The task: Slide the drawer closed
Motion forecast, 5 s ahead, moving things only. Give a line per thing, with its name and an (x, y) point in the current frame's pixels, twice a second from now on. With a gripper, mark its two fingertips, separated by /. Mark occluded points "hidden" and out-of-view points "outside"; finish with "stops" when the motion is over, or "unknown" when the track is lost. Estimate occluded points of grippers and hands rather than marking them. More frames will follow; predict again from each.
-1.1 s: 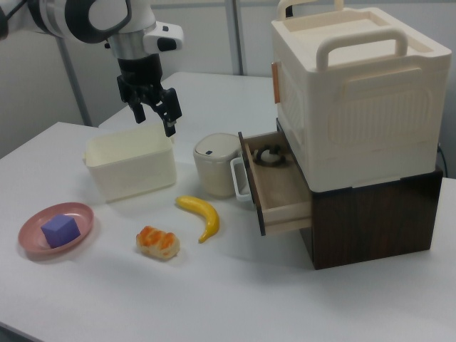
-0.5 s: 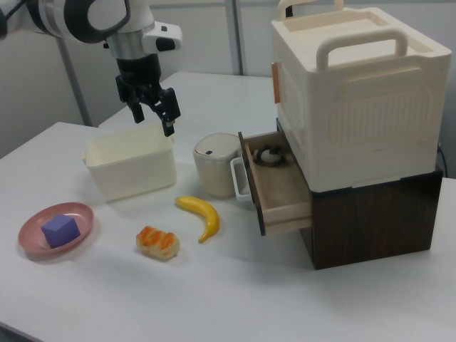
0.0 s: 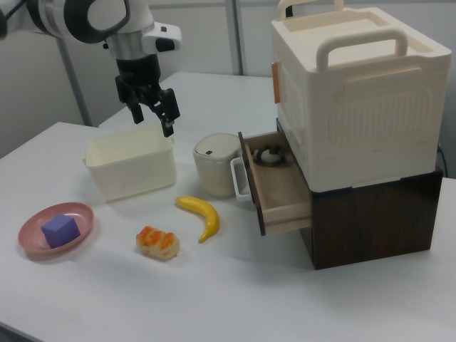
wooden drawer with white handle: (291, 178) (291, 178) (291, 178) (291, 178) (291, 178) (291, 178) (305, 176) (319, 174) (332, 172) stops
gripper: (169, 135)/(142, 124) (168, 137)/(141, 126) (168, 138)/(141, 127) (177, 145)/(152, 133) (188, 191)/(186, 190) (211, 202)/(211, 202) (238, 223)/(238, 222) (260, 215)/(260, 215) (286, 210)/(286, 210) (290, 210)/(290, 209) (241, 193)/(241, 192)

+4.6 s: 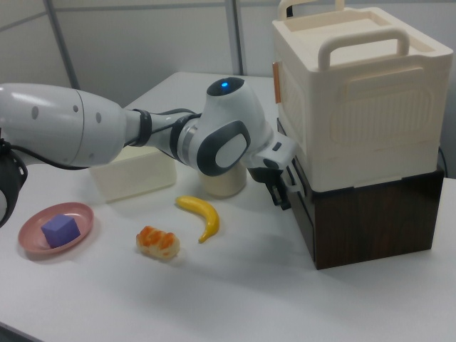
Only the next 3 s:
gripper: (289, 208)/(289, 208) (224, 192)/(224, 192) (169, 145)/(169, 145) (145, 129)/(126, 124) (170, 130)/(133, 128) (168, 123)/(135, 119) (173, 125)/(142, 118)

